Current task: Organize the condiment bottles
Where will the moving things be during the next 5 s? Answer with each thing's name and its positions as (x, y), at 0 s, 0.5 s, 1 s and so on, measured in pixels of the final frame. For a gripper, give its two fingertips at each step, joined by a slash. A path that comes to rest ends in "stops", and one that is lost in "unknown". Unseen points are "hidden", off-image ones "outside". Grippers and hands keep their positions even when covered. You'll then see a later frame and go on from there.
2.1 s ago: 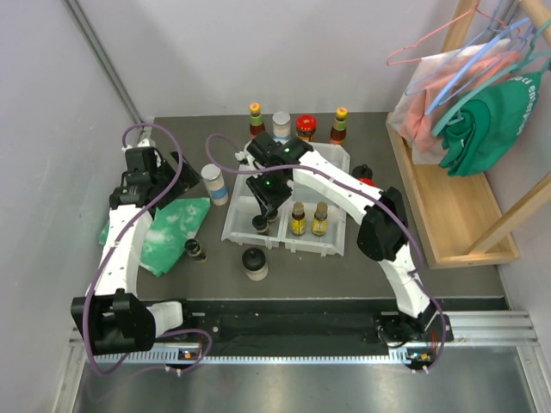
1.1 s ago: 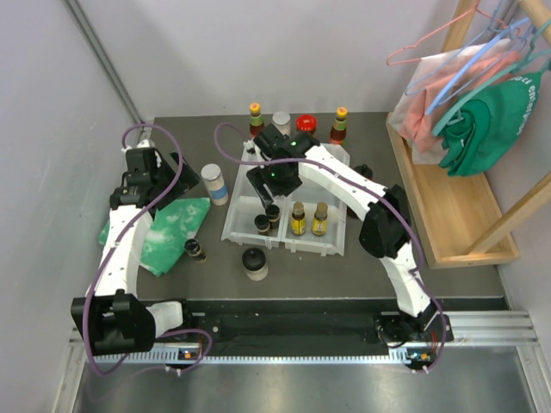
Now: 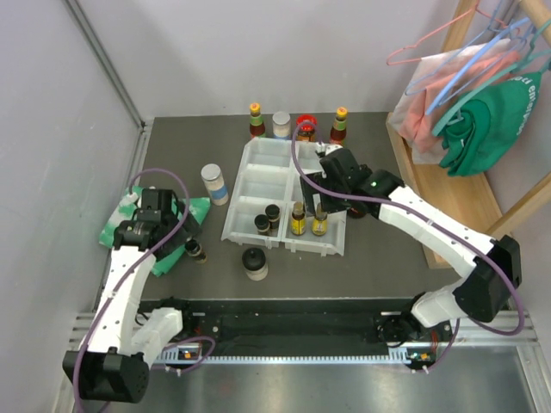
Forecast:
small black-capped spice jar: (195, 250) (195, 250) (194, 246) (192, 236) (191, 221) (212, 209) (228, 209) (240, 218) (245, 217) stops
robot's left gripper: (171, 250)/(197, 233) (183, 254)/(206, 239) (187, 250)/(199, 242) (182, 246)/(195, 237) (179, 223)/(193, 216) (192, 205)/(206, 201) (232, 197)/(246, 196) (238, 211)/(252, 210) (240, 213)/(253, 211) (233, 213)/(257, 211) (230, 193)/(260, 190)
robot's right gripper: (306, 209)/(336, 202) (308, 213)/(338, 207) (315, 219)/(345, 213) (317, 210)/(348, 205) (321, 208)/(353, 205) (326, 207)/(359, 205) (327, 209)/(359, 206) (330, 213)/(362, 212) (332, 216)/(365, 214) (335, 215)/(368, 214) (349, 218)/(383, 217)

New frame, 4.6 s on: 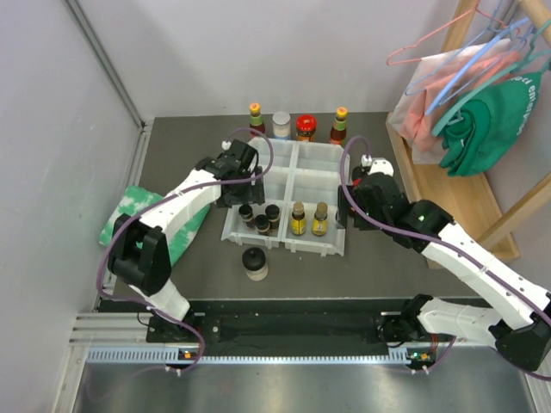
red-lidded sauce jar: (360, 199) (360, 199) (360, 199) (360, 199) (360, 199) (360, 199) (360, 199) (353, 185) (339, 181) (332, 187) (330, 188)
robot's left gripper: (232, 206)/(259, 203) (227, 190)/(257, 188) (216, 185)/(247, 183) (209, 183)/(240, 182) (210, 188)/(240, 188) (210, 190)/(241, 189) (210, 189)/(240, 189) (209, 189)/(240, 188) (208, 189)/(239, 188) (200, 190)/(231, 189) (198, 205)/(229, 204)
robot's right gripper: (338, 215)/(372, 214) (356, 215)/(391, 215) (348, 191)/(380, 192) (346, 187)/(377, 188) (351, 187)/(379, 190) (353, 188)/(374, 191) (354, 191)/(375, 193) (347, 165)/(370, 167) (328, 172)/(349, 172) (322, 181)/(342, 179) (319, 180)/(343, 178)

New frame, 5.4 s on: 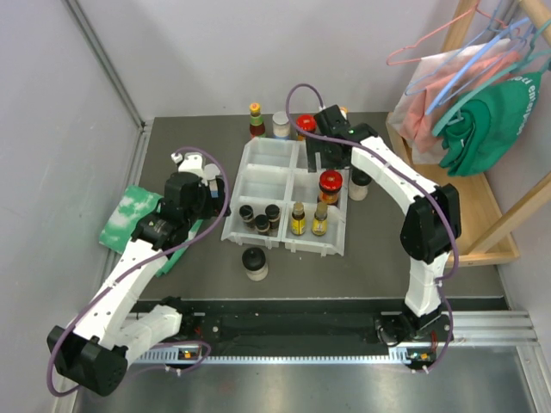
robot's right gripper: (315, 170)/(344, 167) (309, 127)/(341, 122) (294, 96)/(325, 89) (282, 98)/(310, 90) (286, 109)/(312, 103) (293, 126)/(319, 121) (297, 131)/(321, 126) (297, 126)/(315, 123) (299, 125)/(317, 123) (304, 126)/(322, 124) (303, 120)/(323, 118)

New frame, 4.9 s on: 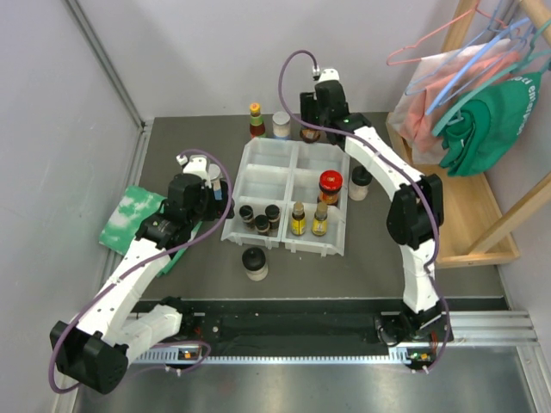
red-lidded sauce jar: (312, 127) (316, 157) (311, 173) (308, 183) stops
robot's left gripper: (202, 203)/(232, 202) (202, 203)/(232, 202) (202, 203)/(232, 202) (200, 202)/(230, 201) (198, 203)/(229, 201) (197, 203)/(228, 201) (196, 203)/(227, 201) (193, 198)/(224, 195) (201, 185)/(229, 177) (200, 185)/(223, 178) (202, 185)/(220, 180)
robot's right gripper: (303, 119)/(323, 116) (308, 144)/(328, 141) (298, 154)/(319, 149) (298, 175)/(318, 169) (296, 173)/(316, 168) (295, 179)/(314, 173) (291, 170)/(316, 163) (298, 168)/(329, 160) (328, 199)/(360, 194) (330, 202)/(362, 198) (329, 205)/(361, 201)

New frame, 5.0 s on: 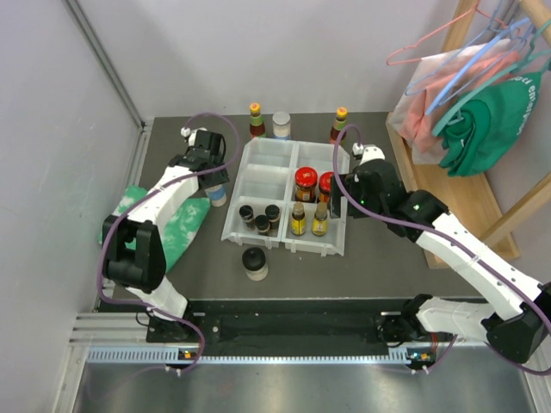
white jar with blue label: (214, 186) (216, 177) (240, 161) (267, 176) (274, 183) stops
robot's left gripper: (202, 185)/(220, 180) (202, 174)/(221, 169) (226, 160)/(244, 158) (259, 174)/(277, 176) (265, 181)/(283, 184) (261, 171)/(289, 176) (263, 142)/(293, 148) (273, 130)/(300, 134) (263, 116)/(289, 116) (270, 120)/(295, 121) (275, 121)/(292, 122)
robot's right gripper: (329, 205)/(361, 201) (329, 205)/(361, 201) (330, 204)/(363, 200) (332, 204)/(364, 201) (334, 204)/(367, 201) (338, 203)/(371, 200) (345, 204)/(379, 202) (350, 201)/(385, 200) stops

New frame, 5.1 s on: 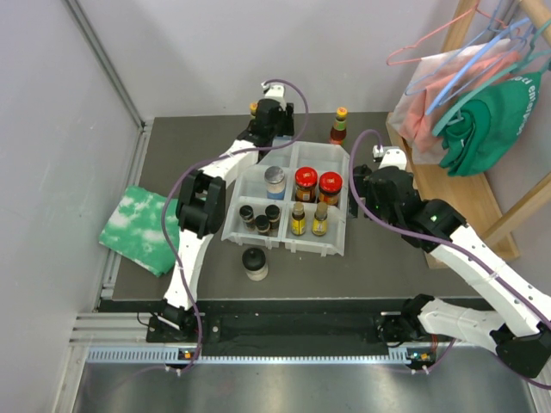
white jar with blue label: (282, 128) (286, 120) (269, 133) (243, 174) (245, 178) (250, 181) stops
robot's left gripper: (276, 121)/(292, 122) (282, 104)/(300, 105) (247, 106)/(268, 104) (229, 156)/(250, 155) (233, 161)/(252, 159) (241, 168)/(260, 167) (239, 170)/(263, 167) (231, 159)/(259, 155) (207, 149)/(239, 144) (186, 169)/(219, 163) (182, 176)/(215, 172)
robot's right gripper: (351, 201)/(386, 199) (351, 201)/(386, 199) (352, 201)/(387, 199) (351, 200)/(386, 199) (351, 200)/(386, 199) (351, 203)/(386, 201) (351, 203)/(386, 201) (356, 200)/(390, 200) (357, 188)/(390, 190) (349, 175)/(380, 178) (352, 175)/(380, 178)

